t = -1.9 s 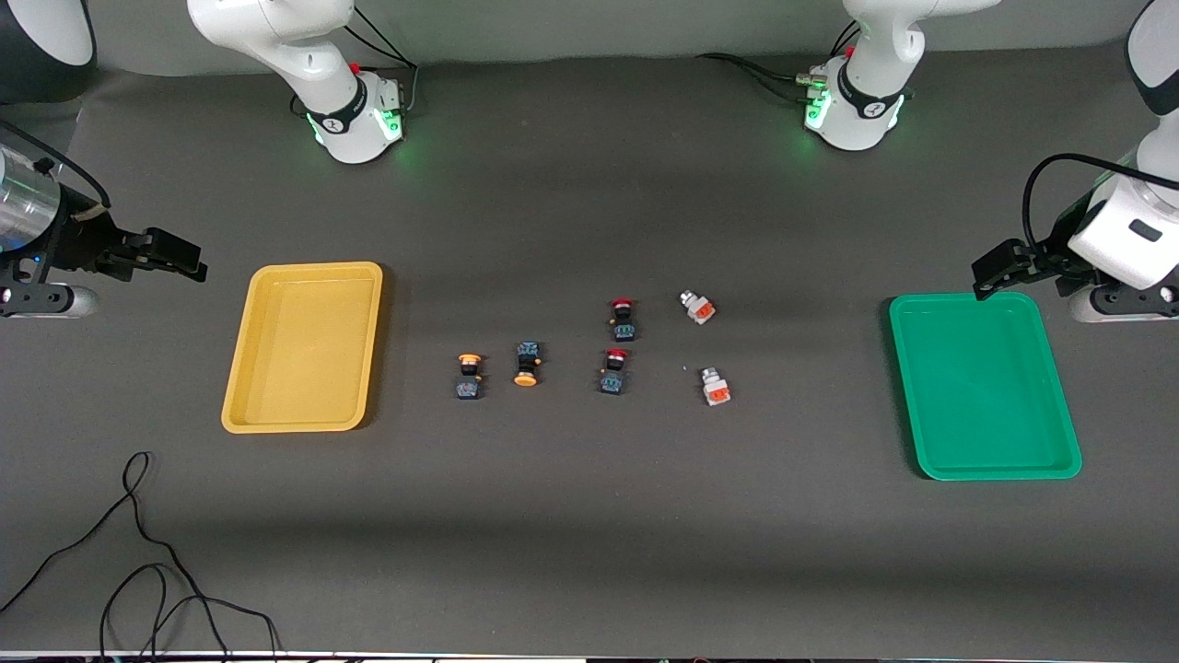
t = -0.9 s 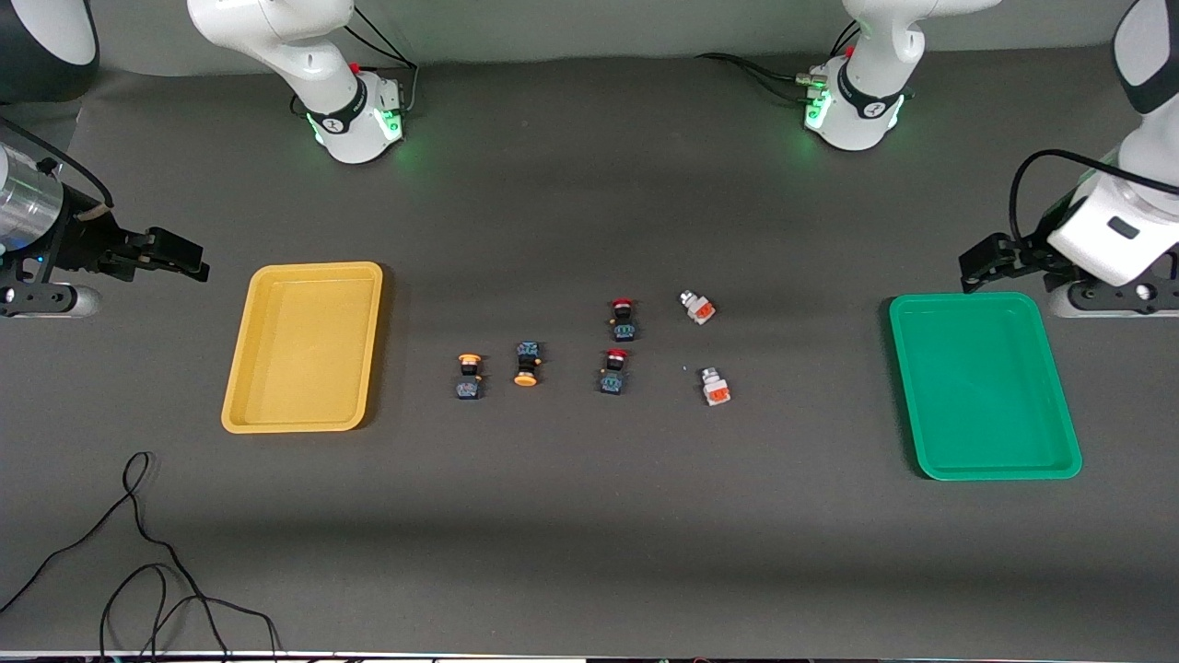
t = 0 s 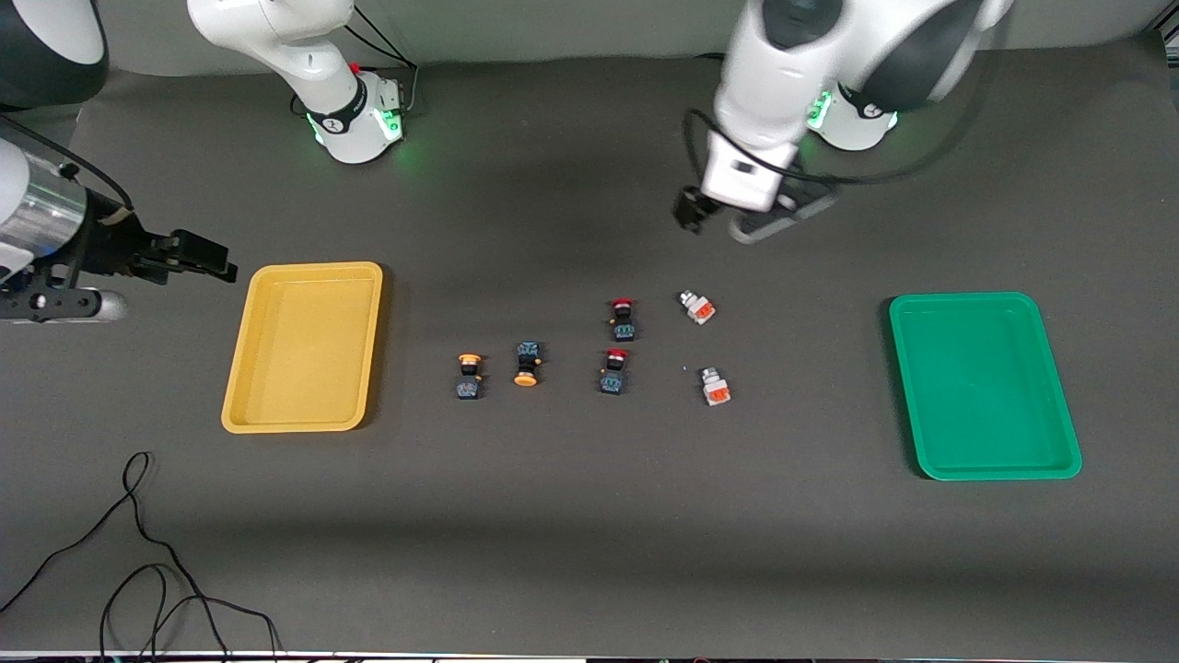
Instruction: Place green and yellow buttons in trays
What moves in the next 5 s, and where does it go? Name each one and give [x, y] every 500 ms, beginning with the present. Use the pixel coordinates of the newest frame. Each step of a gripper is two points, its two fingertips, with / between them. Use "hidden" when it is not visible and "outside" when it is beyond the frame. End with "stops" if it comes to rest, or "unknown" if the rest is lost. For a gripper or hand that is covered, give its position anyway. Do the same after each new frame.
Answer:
black button with yellow cap: [468, 376] [468, 376] [468, 376] [468, 376] [468, 376] [468, 376] [417, 352] [305, 325] [303, 337] [322, 348] [328, 350]
white and orange button: [696, 308] [696, 308] [696, 308] [696, 308] [696, 308] [696, 308] hidden hidden [1008, 300] [983, 361] [943, 390]
robot's left gripper: [696, 228]/[750, 201] [679, 247]/[725, 219] [690, 294]/[730, 268] [691, 326]/[726, 301] [686, 329]/[721, 305] [686, 320]/[705, 307] [698, 312]/[715, 300] [783, 274]/[810, 266] [983, 297]/[1014, 297] [966, 372]/[992, 372] [929, 400]/[950, 399]
robot's right gripper: [171, 278]/[234, 276] [265, 297]/[325, 304] [358, 325]/[412, 333] [408, 362]/[456, 370] [440, 378]/[485, 385] [454, 385]/[480, 389] [415, 366]/[437, 370] [286, 333]/[309, 334] [289, 351]/[310, 351] [314, 354]/[337, 353] [297, 349]/[343, 346]

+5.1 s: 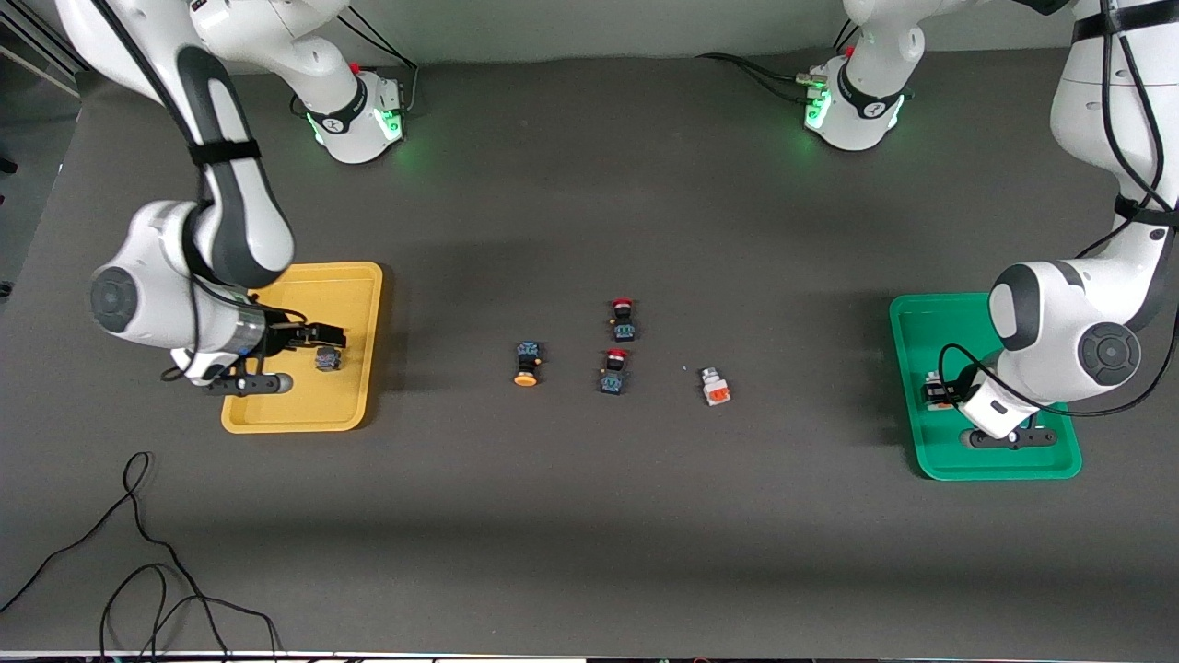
black and blue button with yellow cap: [527, 363] [527, 363] [527, 363] [527, 363] [530, 364] [513, 363] [397, 329] [329, 327] [280, 336] [275, 347] [291, 355]
white and orange button: [715, 387] [715, 387] [715, 387] [715, 387] [715, 387] [715, 387] hidden hidden [704, 372] [746, 327] [960, 341]
robot's left gripper: [927, 400]/[949, 399] [923, 403]/[967, 400] [1003, 386]/[1064, 381] [886, 377]/[950, 371] [745, 354]/[804, 338] [712, 374]/[764, 357] [698, 393]/[743, 376] [692, 394]/[727, 381] [696, 390]/[716, 383] [751, 330]/[776, 322] [980, 332]/[1008, 331]
robot's right gripper: [295, 344]/[341, 342] [369, 330]/[420, 336] [474, 346]/[522, 355] [495, 361]/[540, 369] [506, 366]/[538, 373] [508, 371]/[524, 375] [393, 340]/[412, 343] [247, 333]/[267, 332] [237, 352]/[255, 349] [265, 358]/[282, 355] [285, 367]/[301, 363]

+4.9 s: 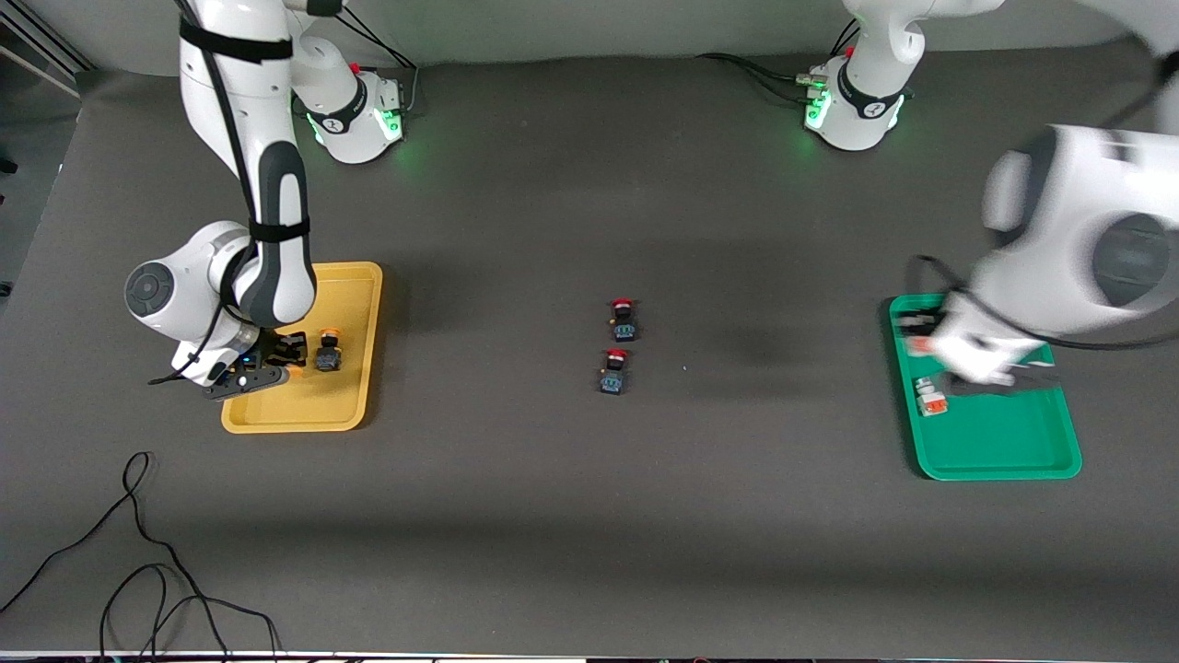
white and orange button: [917, 337] [1048, 352] [999, 375] stops
robot's left gripper: [906, 330]/[934, 327] [1032, 348]/[1058, 348] [981, 369]/[1003, 369] [988, 381]/[1032, 380] [1082, 352]/[1153, 355] [1063, 293]/[1152, 301] [1005, 285]/[1090, 293] [982, 288]/[1065, 291] [998, 290]/[1079, 291] stops
robot's right gripper: [283, 366]/[300, 362] [278, 371]/[304, 364] [230, 371]/[276, 358] [142, 332]/[200, 318] [49, 289]/[125, 275] [61, 291]/[137, 280] [82, 289]/[154, 289] [100, 308]/[167, 309] [89, 309]/[154, 309] [77, 295]/[146, 291] [80, 290]/[153, 282]

